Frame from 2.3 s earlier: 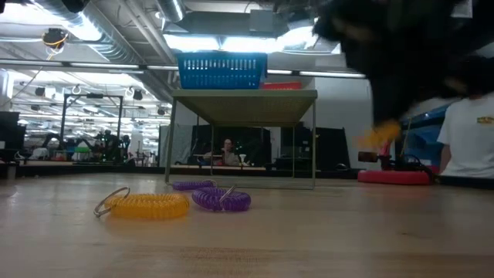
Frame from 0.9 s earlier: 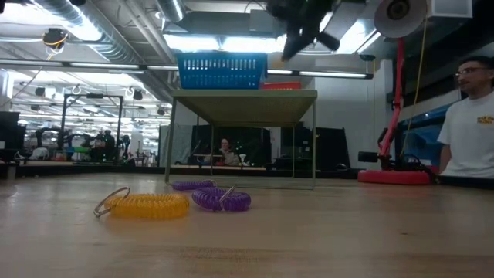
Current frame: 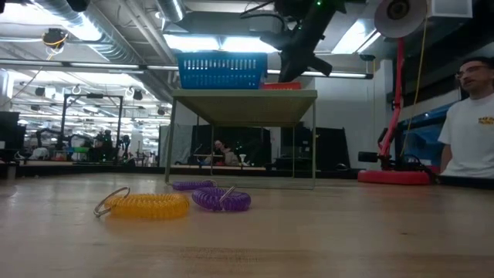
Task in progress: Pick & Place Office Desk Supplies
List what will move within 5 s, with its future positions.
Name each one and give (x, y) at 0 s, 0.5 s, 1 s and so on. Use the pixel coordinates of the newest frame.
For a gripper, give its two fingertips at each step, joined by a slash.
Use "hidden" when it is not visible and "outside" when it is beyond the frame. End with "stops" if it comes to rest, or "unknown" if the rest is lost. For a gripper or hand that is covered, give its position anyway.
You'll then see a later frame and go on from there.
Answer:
left gripper: (76, 11)/(84, 8) (76, 9)/(84, 6) (77, 6)/(85, 4) outside outside outside outside (0, 158)/(15, 153) (0, 170)/(15, 165) (0, 181)/(17, 177) (4, 201)/(17, 197)
right gripper: (278, 85)/(283, 85) (270, 74)/(278, 81) (262, 51)/(271, 69) outside outside outside outside outside outside outside outside

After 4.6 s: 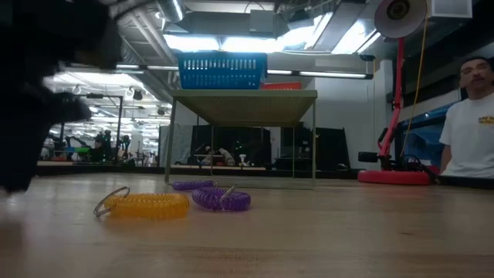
red coil keychain: hidden hidden (48, 155) (91, 82) hidden hidden (269, 19) (278, 58) hidden hidden hidden
left gripper: (0, 196)/(17, 192) (5, 202)/(17, 199) (37, 156)/(47, 152) (80, 82)/(93, 77) outside outside (264, 23)/(260, 22) (276, 58)/(272, 57) (275, 60)/(264, 60) (275, 62)/(259, 62) outside

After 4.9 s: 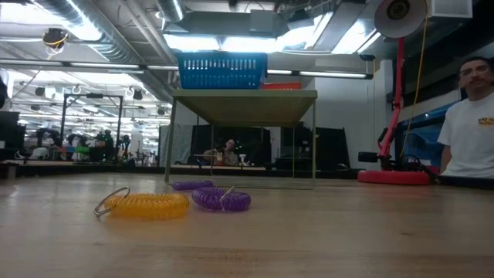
yellow coil keychain: (145, 205) (145, 205) (145, 205) (145, 205) (145, 205) (138, 206) (143, 204) (165, 197) (184, 192) hidden hidden
purple coil keychain: (221, 199) (221, 199) (221, 199) (221, 199) (221, 199) (221, 199) (225, 199) (235, 199) (244, 198) stops
left gripper: outside outside outside (103, 97)/(116, 95) (145, 188)/(155, 183) (136, 200)/(145, 196) (136, 202)/(143, 199) (148, 188)/(156, 185) (158, 178)/(166, 175) outside outside

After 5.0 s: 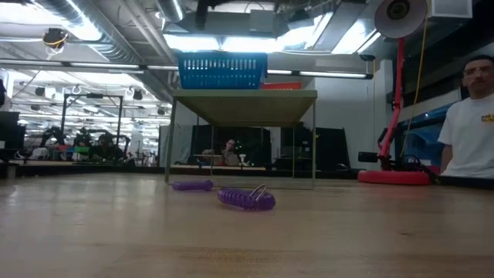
yellow coil keychain: hidden (263, 39) (283, 73) hidden hidden hidden hidden hidden hidden hidden hidden
purple coil keychain: (246, 198) (246, 198) (246, 198) (246, 198) (246, 198) (246, 198) (246, 198) (246, 198) (246, 198) (238, 198) (253, 182)
left gripper: outside (258, 41)/(253, 39) (278, 69)/(273, 69) (266, 20)/(247, 26) outside outside (205, 150)/(213, 147) (235, 127)/(229, 127) (242, 165)/(251, 160) (237, 185)/(248, 180) (245, 181)/(252, 177)

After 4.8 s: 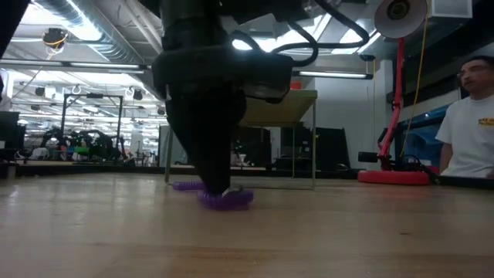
purple coil keychain: (225, 198) (294, 156) (362, 114) (390, 8) hidden (272, 40) (266, 72) (281, 65) hidden hidden hidden
left gripper: (217, 198)/(225, 195) (286, 156)/(292, 150) (356, 113)/(360, 106) (380, 8)/(384, 4) outside (274, 39)/(270, 37) (265, 70)/(261, 69) (279, 59)/(262, 61) (276, 54)/(245, 59) outside outside

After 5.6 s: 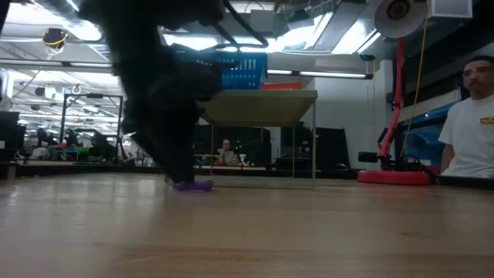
left gripper: (181, 186)/(191, 182) (214, 146)/(222, 139) (141, 105)/(151, 98) (63, 68)/(79, 60) (42, 47)/(62, 38) outside (43, 9)/(57, 5) outside outside outside outside
right gripper: outside outside (353, 40)/(372, 56) (283, 52)/(298, 64) (184, 73)/(198, 82) (148, 108)/(167, 112) (163, 148)/(182, 145) (172, 167)/(189, 163) (176, 180)/(193, 177) (167, 178)/(185, 175) (154, 165)/(168, 164)

